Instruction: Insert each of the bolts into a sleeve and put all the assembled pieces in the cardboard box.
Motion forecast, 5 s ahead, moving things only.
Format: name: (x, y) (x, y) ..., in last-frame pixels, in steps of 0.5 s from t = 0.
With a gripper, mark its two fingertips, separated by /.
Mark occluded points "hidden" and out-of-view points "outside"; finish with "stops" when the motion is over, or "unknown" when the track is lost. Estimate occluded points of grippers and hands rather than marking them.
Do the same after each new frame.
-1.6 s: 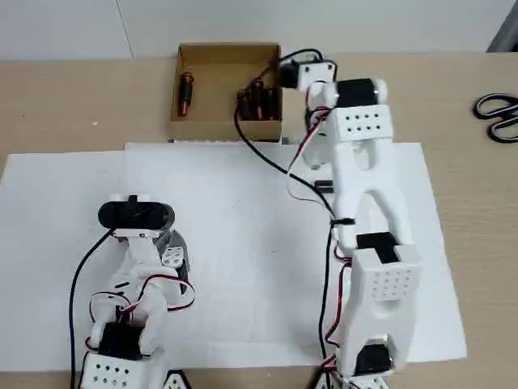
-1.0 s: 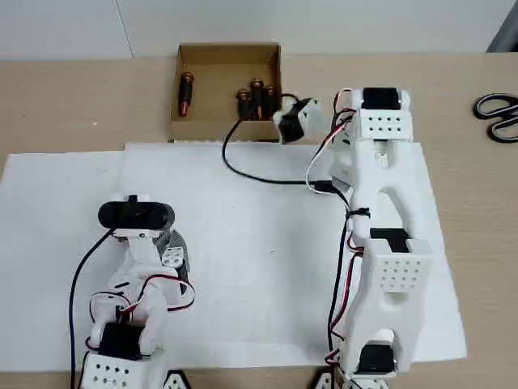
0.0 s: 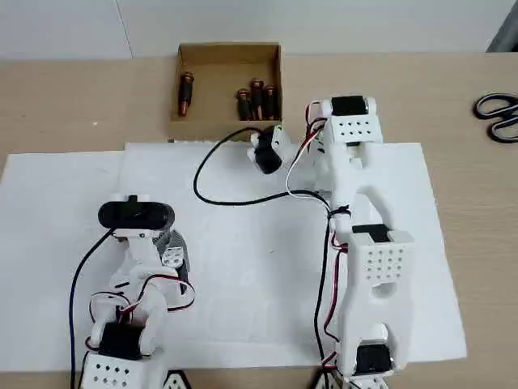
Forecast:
black sleeve: hidden hidden hidden hidden (325, 173) (316, 168) (325, 206) (343, 242) (358, 253) (372, 261) (382, 265)
left gripper: (164, 226)/(170, 228) (164, 226)/(170, 228) (164, 226)/(170, 228) (164, 226)/(170, 228) (164, 226)/(170, 228) (164, 226)/(170, 228) (161, 221)/(167, 222) (148, 221)/(155, 222) (135, 199)/(144, 199) (115, 194)/(123, 195) (103, 221)/(109, 225)
right gripper: (325, 196)/(328, 174) (326, 195)/(329, 177) (326, 194)/(329, 179) (329, 194)/(334, 179) (321, 179)/(332, 169) (307, 167)/(322, 161) (316, 202)/(333, 199) (334, 236)/(352, 236) (349, 246)/(367, 248) (365, 254)/(382, 257) (375, 258)/(392, 262)

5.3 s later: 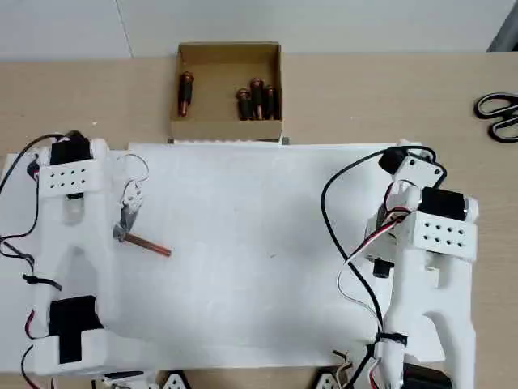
black sleeve: (382, 265) (383, 259) (383, 255) (383, 255) (383, 255) (383, 255) (383, 255) (383, 255) (383, 255) hidden (355, 226)
copper bolt: (143, 242) (143, 242) (143, 242) (143, 242) (143, 242) (142, 244) (141, 248) (141, 248) (143, 227) (140, 184) (105, 165)
left gripper: (117, 233)/(122, 237) (124, 232)/(135, 232) (130, 239)/(150, 234) (129, 245)/(154, 236) (125, 248)/(148, 238) (128, 250)/(146, 241) (128, 247)/(140, 240) (129, 247)/(141, 241) (130, 221)/(142, 218) (128, 175)/(141, 169) (90, 157)/(107, 150)
right gripper: (375, 258)/(392, 262) (376, 252)/(393, 255) (376, 249)/(393, 252) (376, 249)/(393, 252) (376, 249)/(393, 252) (376, 249)/(393, 252) (376, 249)/(393, 252) (376, 249)/(393, 252) (376, 241)/(393, 244) (372, 213)/(391, 216) (345, 227)/(364, 226)

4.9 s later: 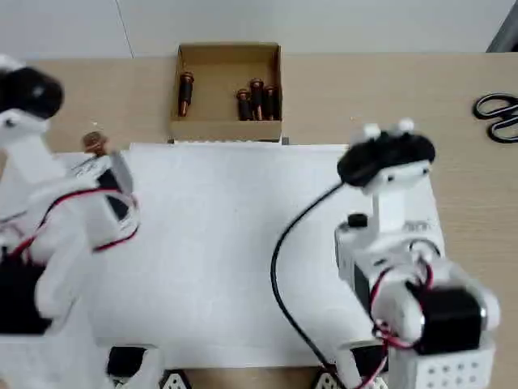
black sleeve: (357, 225) (345, 229) hidden hidden hidden hidden hidden hidden hidden hidden hidden
copper bolt: (109, 166) (88, 161) (96, 182) (127, 192) (189, 194) (210, 204) (221, 211) (219, 213) (222, 216) (226, 224) (227, 227)
left gripper: (94, 156)/(111, 150) (76, 159)/(93, 151) (85, 180)/(101, 171) (115, 188)/(132, 180) (175, 190)/(192, 184) (196, 200)/(214, 193) (206, 205)/(224, 200) (206, 208)/(222, 204) (209, 212)/(226, 209) (215, 218)/(233, 214) (217, 222)/(235, 218)
right gripper: (347, 227)/(367, 226) (336, 228)/(355, 226) (306, 209)/(322, 204) (263, 221)/(277, 213) (237, 235)/(250, 224) (237, 235)/(250, 224) (237, 235)/(250, 224) (230, 238)/(243, 228) stops

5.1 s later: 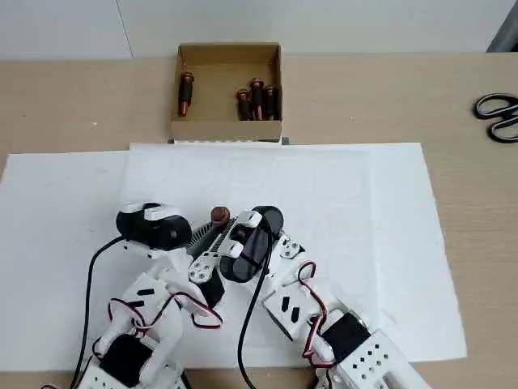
black sleeve: hidden hidden hidden hidden (240, 227) hidden hidden (298, 160) (274, 91) hidden hidden
copper bolt: (227, 227) (234, 227) (234, 230) (237, 225) (241, 222) hidden hidden (296, 154) (274, 86) (265, 67) (256, 70)
left gripper: (218, 222)/(236, 219) (220, 217)/(243, 222) (214, 212)/(246, 221) (195, 204)/(218, 209) (174, 208)/(181, 209) (170, 219)/(176, 220) (156, 220)/(162, 222) (142, 222)/(148, 224) stops
right gripper: (227, 239)/(240, 229) (230, 236)/(243, 226) (229, 238)/(242, 227) (232, 234)/(245, 224) (249, 228)/(263, 219) (286, 222)/(301, 215) (287, 192)/(304, 186) (289, 163)/(307, 156) (265, 93)/(283, 88) (257, 74)/(274, 69) (249, 78)/(265, 73)

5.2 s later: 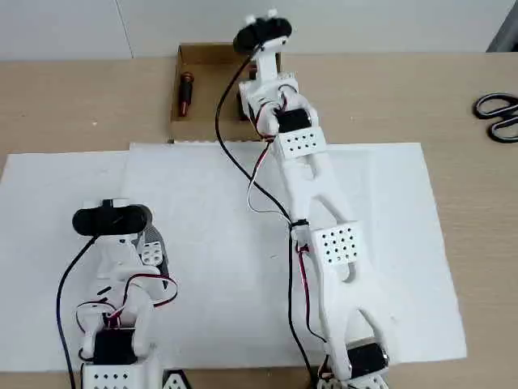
copper bolt: (255, 81) (245, 92) stops
copper bolt with black sleeve: (244, 108) (244, 108) (236, 109) (231, 110) stops
right gripper: (248, 88)/(264, 83) (244, 94)/(270, 87) (249, 89)/(275, 83) (254, 80)/(280, 74) (279, 66)/(304, 62) (314, 65)/(337, 62) (335, 104)/(353, 102) (344, 178)/(357, 177) (350, 239)/(358, 238) (346, 244)/(354, 242) (342, 248)/(349, 246)

